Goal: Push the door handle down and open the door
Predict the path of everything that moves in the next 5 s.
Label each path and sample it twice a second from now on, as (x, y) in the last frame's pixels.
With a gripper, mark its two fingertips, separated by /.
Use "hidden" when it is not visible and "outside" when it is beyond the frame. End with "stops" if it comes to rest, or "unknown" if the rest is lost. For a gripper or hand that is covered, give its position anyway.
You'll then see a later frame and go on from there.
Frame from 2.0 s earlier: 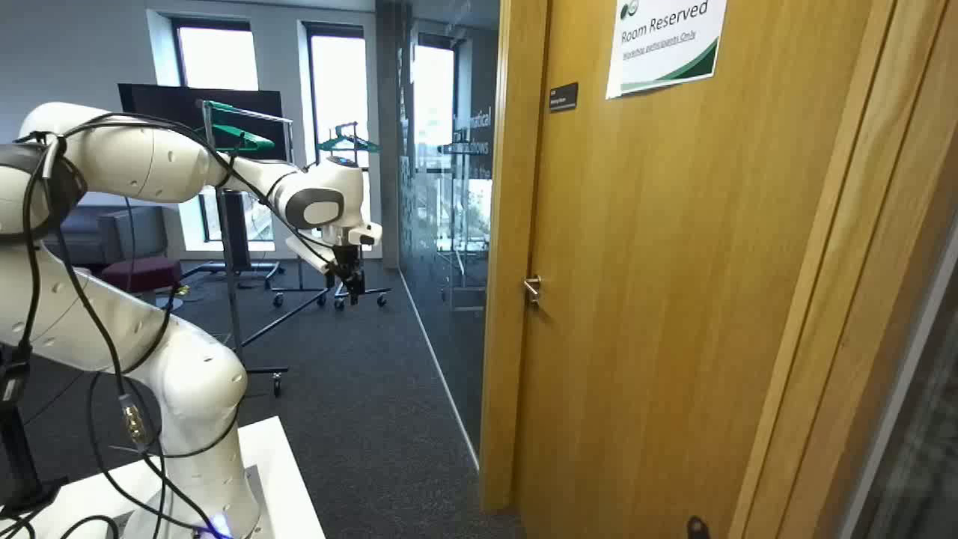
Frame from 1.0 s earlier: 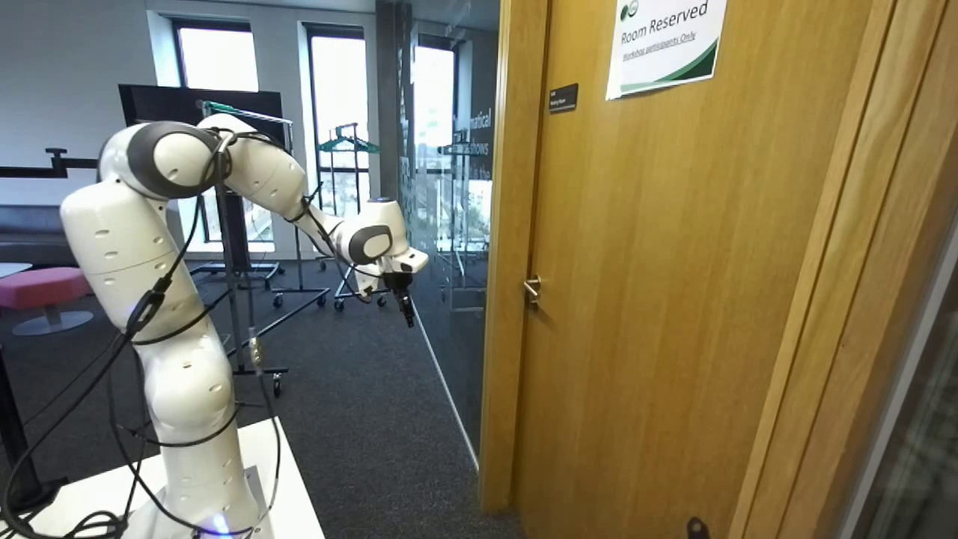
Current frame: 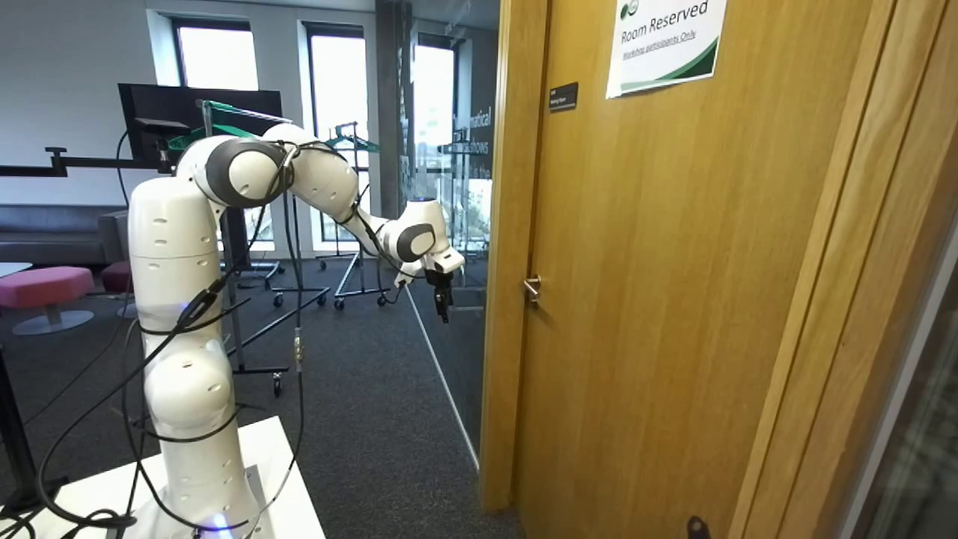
gripper: (448, 322)/(451, 305) (471, 332)/(480, 313) (506, 326)/(521, 308) (523, 299)/(538, 280) (528, 293)/(545, 274) (528, 314)/(545, 297) (530, 319)/(544, 307) (538, 315)/(540, 312) (539, 313)/(539, 313) stops

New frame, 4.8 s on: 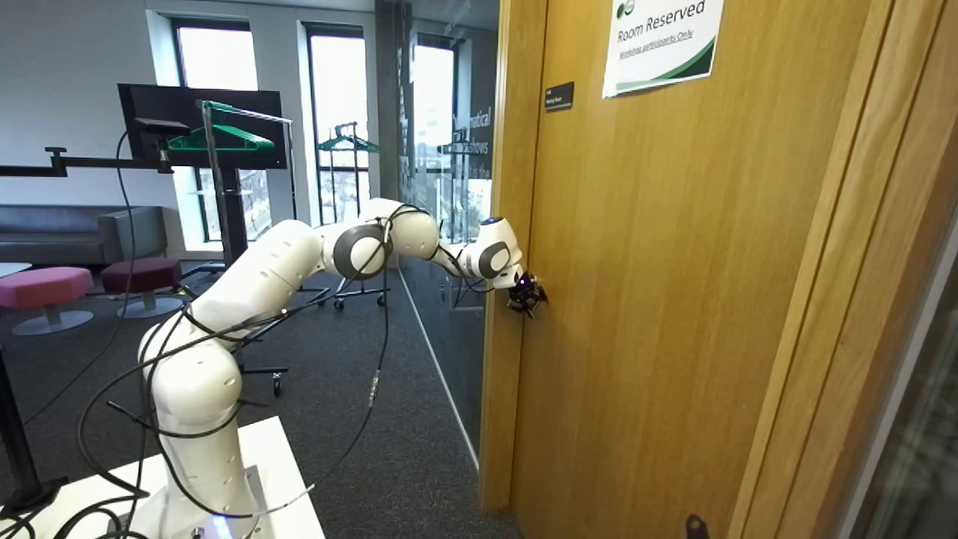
silver door handle: (530, 298) (529, 298) (528, 298) (527, 298) (529, 298) (530, 298) (533, 298) (538, 297) (542, 296) (545, 293) (546, 287)
gripper: (534, 317)/(534, 317) (530, 315)/(530, 315) (528, 314)/(528, 314) (527, 314)/(527, 314) (527, 311)/(527, 311) (527, 308)/(527, 308) (530, 308)/(530, 308) (536, 309)/(536, 309) (541, 309)/(541, 309) (540, 313)/(547, 307) (540, 303)/(550, 284)

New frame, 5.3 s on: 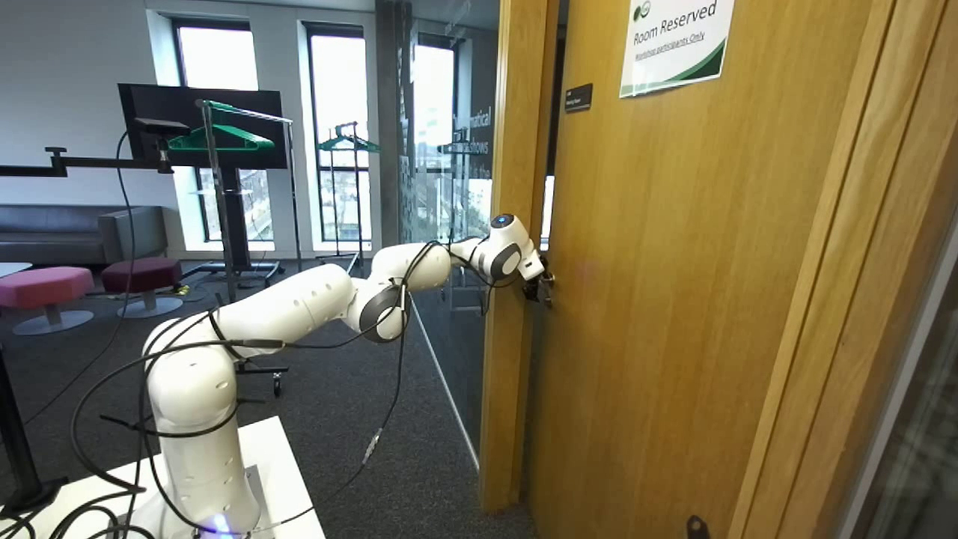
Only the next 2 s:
gripper: (540, 299)/(548, 278) (544, 292)/(548, 270) (530, 284)/(534, 264) (521, 295)/(523, 279) (518, 306)/(521, 293)

